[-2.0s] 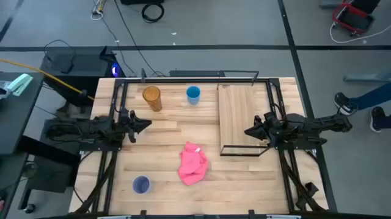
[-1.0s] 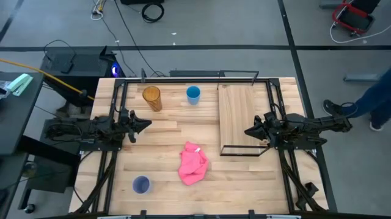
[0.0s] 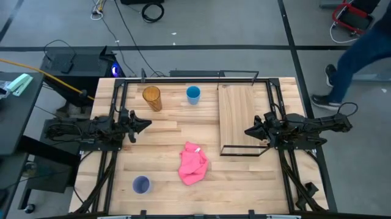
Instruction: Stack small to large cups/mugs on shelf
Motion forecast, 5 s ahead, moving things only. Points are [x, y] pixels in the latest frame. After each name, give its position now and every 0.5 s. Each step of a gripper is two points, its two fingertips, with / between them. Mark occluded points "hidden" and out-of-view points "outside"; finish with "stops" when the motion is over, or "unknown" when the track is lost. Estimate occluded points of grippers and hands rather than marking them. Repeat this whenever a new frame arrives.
robot's left gripper: [152, 121]/[152, 122] [152, 121]/[152, 122] [151, 120]/[152, 120] [149, 116]/[149, 116] [141, 108]/[140, 108] [130, 102]/[130, 102] [129, 102]/[129, 102] [130, 102]/[129, 102] [131, 102]/[131, 103] [134, 104]/[134, 105] [137, 106]/[137, 106]
robot's right gripper: [245, 133]/[244, 131] [245, 133]/[244, 131] [245, 133]/[244, 131] [251, 116]/[250, 115] [269, 100]/[268, 99] [280, 91]/[278, 90] [271, 80]/[270, 79] [248, 63]/[249, 62] [219, 58]/[221, 57] [206, 69]/[209, 68] [199, 85]/[202, 83]

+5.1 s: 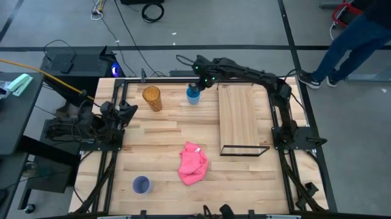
small blue cup: [193, 95] [193, 95] [194, 95] [196, 94] [198, 93] [203, 92] [218, 92] [233, 93] [238, 91] stops
robot's right gripper: [198, 88]/[201, 86] [198, 91]/[201, 90] [197, 92]/[200, 91] [196, 93]/[198, 92] [197, 93]/[197, 93] [209, 81]/[210, 81] [239, 70]/[239, 70] [245, 84]/[245, 84] stops

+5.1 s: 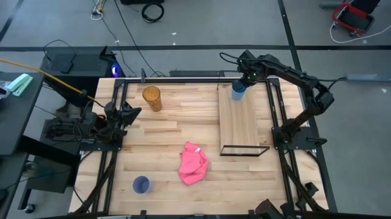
robot's left gripper: [141, 108]/[141, 109] [142, 109]/[142, 109] [142, 109]/[142, 109] [142, 109]/[142, 109] [142, 109]/[142, 109] [138, 106]/[137, 106] [119, 107]/[119, 107] [151, 106]/[151, 106] [141, 142]/[141, 142] [130, 175]/[131, 176] [133, 181]/[136, 183]
robot's right gripper: [243, 85]/[243, 85] [243, 86]/[244, 85] [242, 87]/[243, 86] [241, 87]/[243, 86] [244, 88]/[246, 87] [250, 84]/[253, 83] [260, 89]/[262, 89] [267, 101]/[269, 100] [267, 108]/[268, 106] [267, 111]/[268, 109] [267, 112]/[268, 110]

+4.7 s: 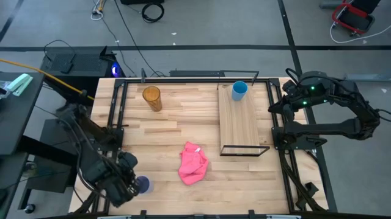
lavender cup: [142, 184] [142, 184] [142, 184] [142, 184] [141, 184] [142, 185] [142, 185] [142, 185] [142, 185] [151, 184] [163, 168]
robot's left gripper: [131, 177]/[132, 178] [133, 182]/[136, 183] [133, 183]/[137, 185] [133, 185]/[137, 187] [129, 181]/[133, 183] [130, 181]/[134, 183] [130, 181]/[133, 183] [134, 183]/[137, 184] [135, 183]/[136, 184] [141, 182]/[141, 182] [153, 159]/[153, 159]

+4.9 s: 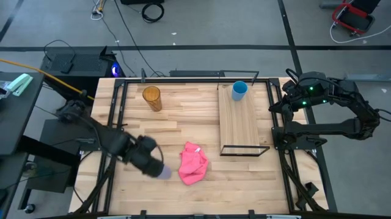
lavender cup: [161, 171] [174, 150] [187, 129] [198, 114] [199, 121] [198, 123] [199, 124] stops
robot's left gripper: [151, 165]/[151, 165] [168, 121]/[168, 121] [187, 106]/[187, 106] [194, 107]/[194, 107] [196, 113]/[196, 113] [193, 116]/[193, 116] [194, 115]/[195, 117] [199, 116]/[200, 118] [200, 113]/[202, 114] [189, 110]/[190, 111] [184, 128]/[185, 129]
robot's right gripper: [268, 111]/[269, 109] [268, 110]/[269, 108] [262, 108]/[264, 106] [252, 108]/[254, 107] [246, 109]/[248, 107] [243, 112]/[245, 110] [241, 114]/[243, 111] [235, 115]/[237, 112] [230, 115]/[232, 113] [225, 114]/[226, 112] [220, 111]/[221, 109]

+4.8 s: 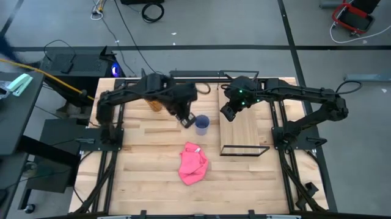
lavender cup: [202, 125] [202, 125] [202, 125] [202, 125] [202, 125] [203, 125] [205, 126] [211, 121] [236, 107] [241, 104] [241, 109]
robot's left gripper: [185, 114]/[186, 116] [179, 157]/[180, 158] [178, 180]/[179, 180] [180, 180]/[180, 181] [180, 179]/[181, 180] [181, 179]/[181, 180] [181, 179]/[181, 179] [182, 178]/[182, 178] [187, 172]/[187, 172] [191, 168]/[192, 168] [192, 167]/[192, 167]
robot's right gripper: [220, 112]/[222, 110] [217, 109]/[218, 107] [212, 116]/[213, 114] [208, 118]/[210, 115] [205, 120]/[208, 116] [205, 121]/[207, 117] [206, 119]/[206, 119] [211, 113]/[211, 113] [245, 96]/[245, 96] [246, 97]/[246, 97] [245, 102]/[245, 102]

